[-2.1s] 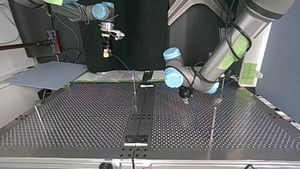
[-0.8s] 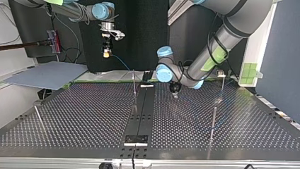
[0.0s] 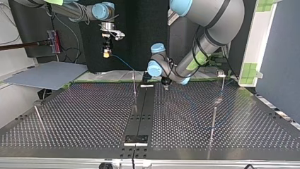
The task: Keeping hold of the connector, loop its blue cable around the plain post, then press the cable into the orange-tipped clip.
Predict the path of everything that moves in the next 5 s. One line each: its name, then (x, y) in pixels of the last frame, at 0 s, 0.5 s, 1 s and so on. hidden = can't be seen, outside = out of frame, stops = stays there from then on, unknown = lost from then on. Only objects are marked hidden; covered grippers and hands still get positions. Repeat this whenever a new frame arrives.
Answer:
robot's left gripper: (168, 87) (163, 82) (161, 76) (155, 76) (155, 76) (157, 79) (158, 77) (155, 78) (157, 78) (155, 75) (151, 73)
robot's right gripper: (108, 55) (108, 55) (109, 55) (112, 59) (114, 58) (114, 59) (114, 58) (114, 59) (114, 59) (112, 62) (110, 63)

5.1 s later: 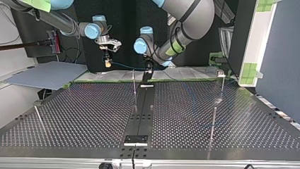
blue cable with connector: (191, 94) (191, 94) (191, 94) (191, 94) (191, 94) (189, 95) (187, 95) (184, 96) (181, 97) stops
robot's left gripper: (150, 72) (149, 72) (147, 73) (147, 74) (147, 75) (148, 80) (150, 83) (151, 86) stops
robot's right gripper: (109, 63) (107, 66) (106, 66) (106, 67) (104, 68) (103, 70) (100, 73) (96, 77) (93, 80) stops

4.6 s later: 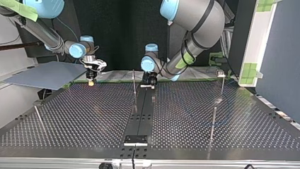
robot's left gripper: (153, 88) (150, 87) (148, 83) (143, 79) (144, 75) (141, 71) (138, 70) (138, 70) (139, 70) (138, 72) (141, 73)

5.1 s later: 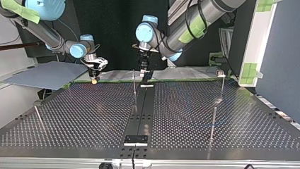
robot's left gripper: (142, 73) (149, 72) (151, 66) (156, 57) (161, 47) (165, 35) stops
robot's right gripper: (96, 80) (96, 80) (96, 80) (93, 83) (92, 87) stops

